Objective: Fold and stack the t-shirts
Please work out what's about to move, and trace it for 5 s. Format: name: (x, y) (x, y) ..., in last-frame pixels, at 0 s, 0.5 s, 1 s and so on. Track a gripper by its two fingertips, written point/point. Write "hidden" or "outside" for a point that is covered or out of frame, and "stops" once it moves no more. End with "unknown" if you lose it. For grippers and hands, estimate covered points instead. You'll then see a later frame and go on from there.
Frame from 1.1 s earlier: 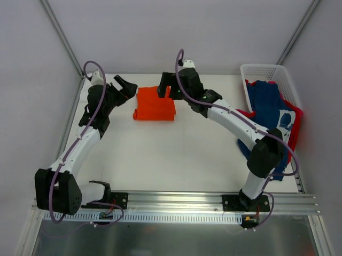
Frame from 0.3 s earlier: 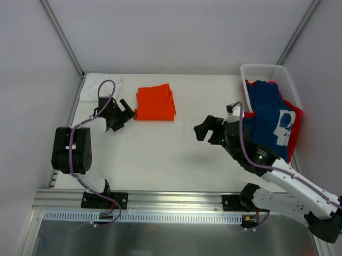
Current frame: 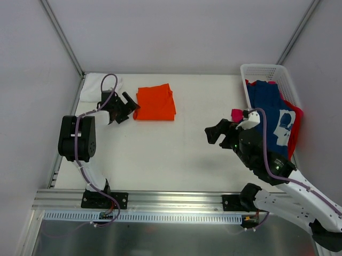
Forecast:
folded orange t-shirt: (156, 103) (158, 103) (165, 102) (157, 99) (133, 88) (122, 89) (111, 76) (101, 83) (99, 86) stops
robot's left gripper: (128, 117)/(139, 107) (145, 109)/(154, 99) (157, 108)/(157, 108) (149, 98)/(150, 98) (128, 82)/(128, 82) (114, 85)/(115, 84) (106, 70)/(107, 70) (89, 82)/(94, 80) (87, 90)/(98, 82) (78, 89)/(92, 80) (63, 100)/(78, 86)
robot's right gripper: (207, 128)/(224, 131) (207, 128)/(226, 130) (217, 127)/(236, 130) (218, 130)/(236, 133) (221, 134)/(238, 137) (219, 136)/(237, 139) (212, 135)/(230, 137) (211, 135)/(229, 137) (209, 135)/(227, 137) (214, 138)/(231, 140) (213, 143)/(229, 145)

